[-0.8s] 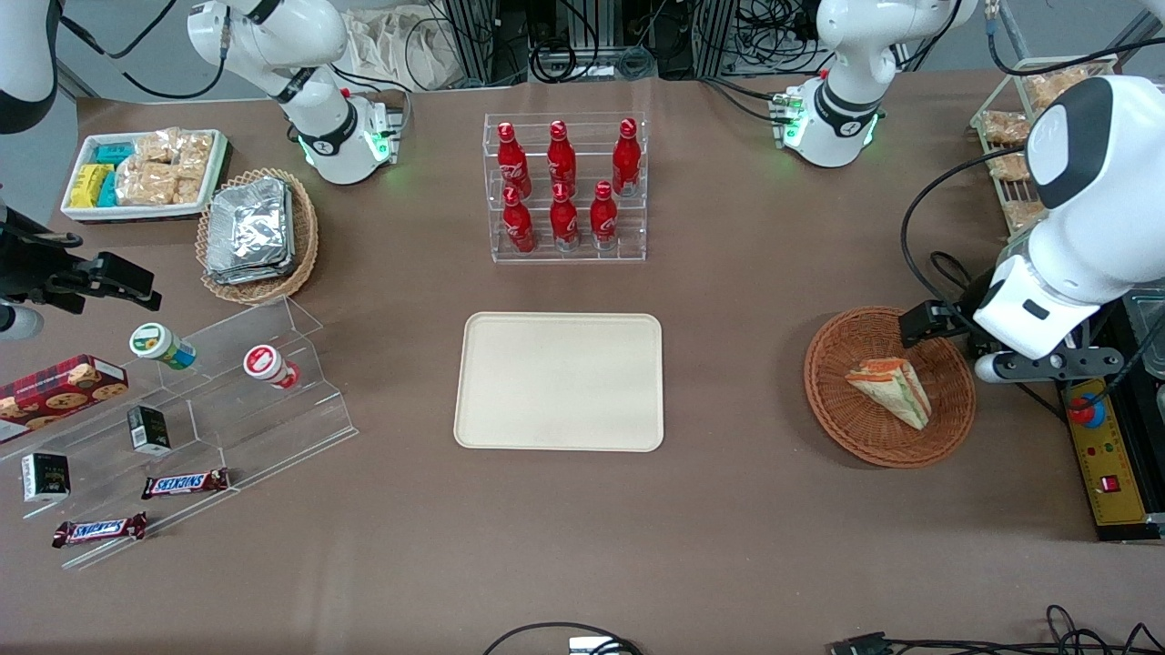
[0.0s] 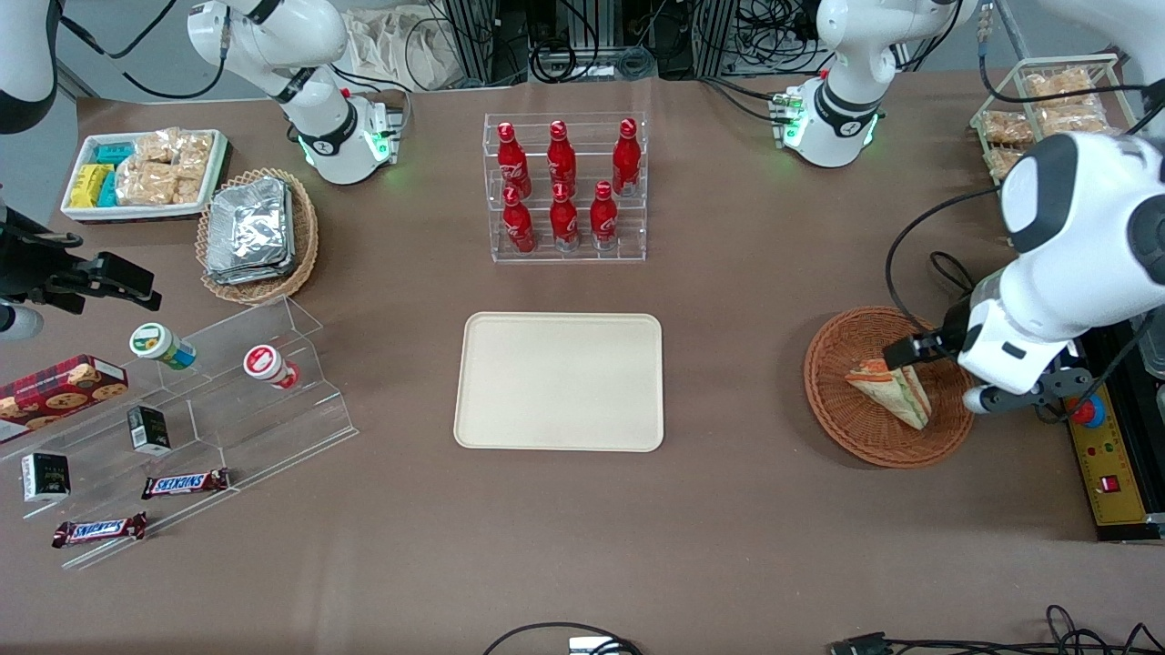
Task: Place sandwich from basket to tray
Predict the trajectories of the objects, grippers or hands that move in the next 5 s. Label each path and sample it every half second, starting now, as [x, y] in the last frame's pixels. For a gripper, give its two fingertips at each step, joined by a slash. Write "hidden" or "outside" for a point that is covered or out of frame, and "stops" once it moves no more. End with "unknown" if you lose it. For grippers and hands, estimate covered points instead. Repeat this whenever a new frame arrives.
gripper: [891, 364]/[950, 350] [872, 384]/[914, 351] [888, 395]/[927, 360] [896, 400]/[931, 364] [885, 408]/[918, 373] [882, 406]/[912, 376] [896, 390]/[910, 379] [865, 355]/[876, 349] [739, 332]/[751, 331] [631, 356]/[641, 356] [632, 382]/[641, 384]

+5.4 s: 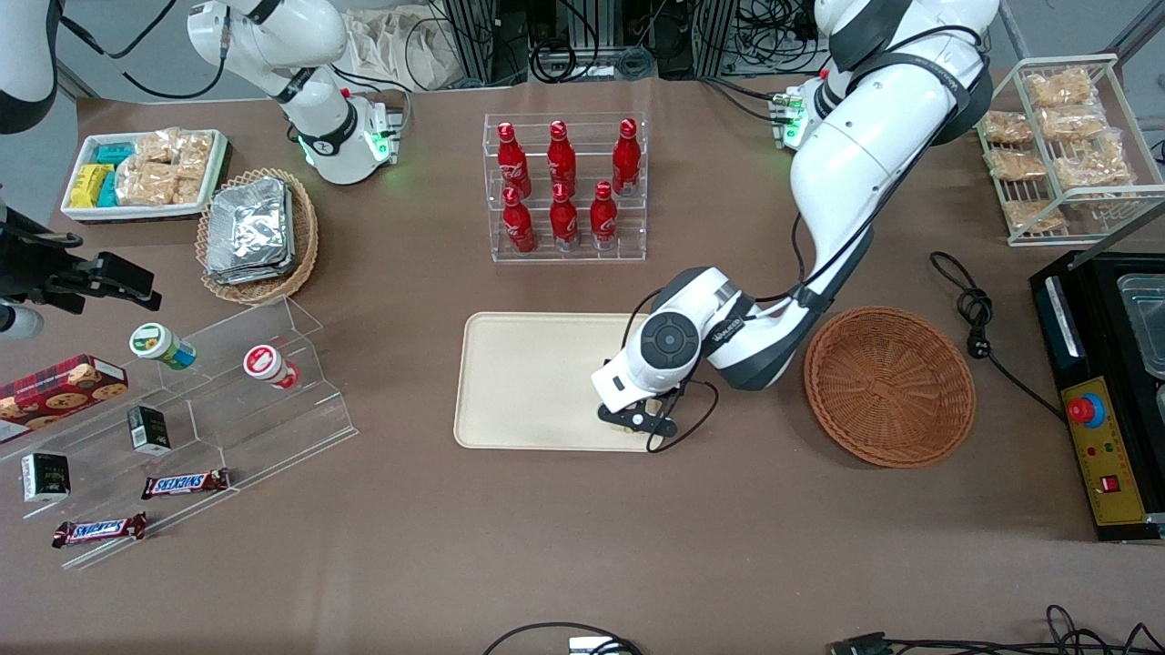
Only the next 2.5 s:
gripper: [627, 385]/[648, 390] [635, 361]/[689, 371] [711, 332]/[769, 336] [759, 302]/[820, 301] [793, 311]/[856, 307] [880, 327]/[946, 327]

